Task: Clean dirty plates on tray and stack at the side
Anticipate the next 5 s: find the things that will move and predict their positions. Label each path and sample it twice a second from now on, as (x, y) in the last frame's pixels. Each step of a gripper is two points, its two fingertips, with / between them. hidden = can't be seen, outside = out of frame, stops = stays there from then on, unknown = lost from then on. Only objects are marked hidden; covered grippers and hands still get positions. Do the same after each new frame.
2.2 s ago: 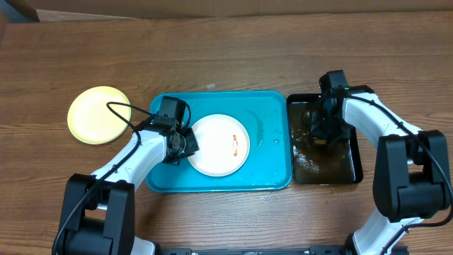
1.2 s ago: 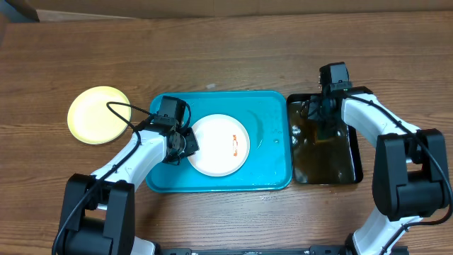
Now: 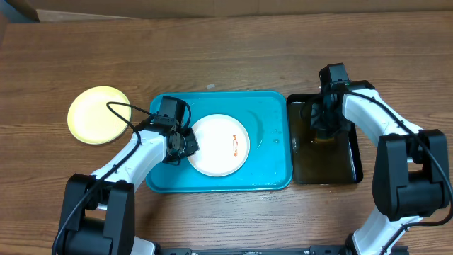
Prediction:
white plate: (219, 145) (218, 144) (218, 142) (221, 140) (224, 137) stops
green and yellow sponge: (325, 131) (325, 128) (326, 123) (331, 124) (326, 122) (329, 125) (303, 110) (279, 118) (256, 131) (248, 131) (249, 123)
robot's left gripper: (185, 151)/(190, 148) (186, 147)/(191, 145) (186, 155)/(193, 152) (191, 151)/(196, 149) (194, 151)/(198, 149) stops
robot's right gripper: (322, 128)/(325, 128) (326, 119)/(326, 119) (326, 119)/(326, 119) (329, 120)/(329, 120) (325, 118)/(325, 118) (330, 121)/(330, 121) (305, 110)/(305, 110) (251, 118)/(251, 117) (249, 126)/(249, 126) (246, 133)/(246, 133) (226, 138)/(226, 138)

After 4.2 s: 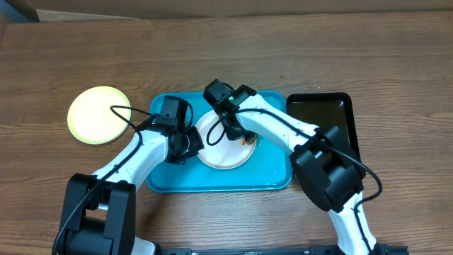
green and yellow sponge: (247, 136) (248, 128) (250, 119) (293, 117) (322, 122) (321, 125) (321, 126) (321, 126) (322, 126) (324, 125) (323, 123)
robot's right gripper: (249, 130)/(249, 130) (238, 135)/(238, 135) (228, 130)/(228, 130) (308, 109)/(308, 109) (316, 121)/(328, 122) (312, 114)/(337, 116) (313, 120)/(336, 125) (309, 125)/(336, 131) (315, 132)/(328, 134) (311, 120)/(334, 124) (316, 104)/(339, 109)

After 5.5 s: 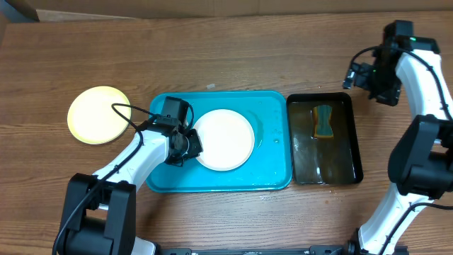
white plate: (224, 140) (221, 139) (229, 103) (291, 107) (326, 115) (331, 123) (288, 114) (244, 105) (193, 97) (112, 107) (94, 111)
robot's left gripper: (191, 153)/(197, 151) (191, 151)/(191, 151) (191, 102)/(191, 102) (258, 99)/(258, 99) (302, 110)/(302, 110) (324, 110)/(324, 110) (308, 123)/(308, 124) (258, 109)/(259, 109) (159, 108)/(159, 108) (82, 129)/(82, 129) (70, 131)/(70, 131)
robot's right gripper: (345, 88)/(376, 101) (355, 88)/(386, 103) stops

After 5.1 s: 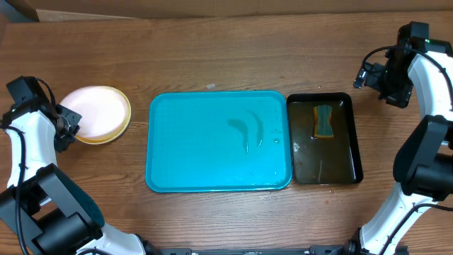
robot's left gripper: (71, 134)/(73, 132) (96, 132)/(112, 108) (155, 118)/(181, 107) (182, 116)/(210, 111) stops
robot's right gripper: (355, 88)/(386, 102) (355, 88)/(386, 102) (355, 88)/(386, 102) (355, 88)/(386, 102) (355, 88)/(386, 102) (317, 72)/(352, 79) (334, 70)/(389, 55) (369, 136)/(424, 125) (336, 141)/(378, 130) (322, 147)/(358, 140) (321, 148)/(357, 140)

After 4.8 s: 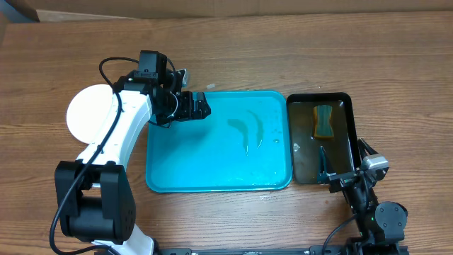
robot's left gripper: (181, 116)/(210, 111) (181, 116)/(210, 111) (179, 114)/(208, 110) (112, 97)/(160, 98) (103, 161)/(149, 161) (117, 137)/(157, 141) (130, 150)/(166, 149) stops

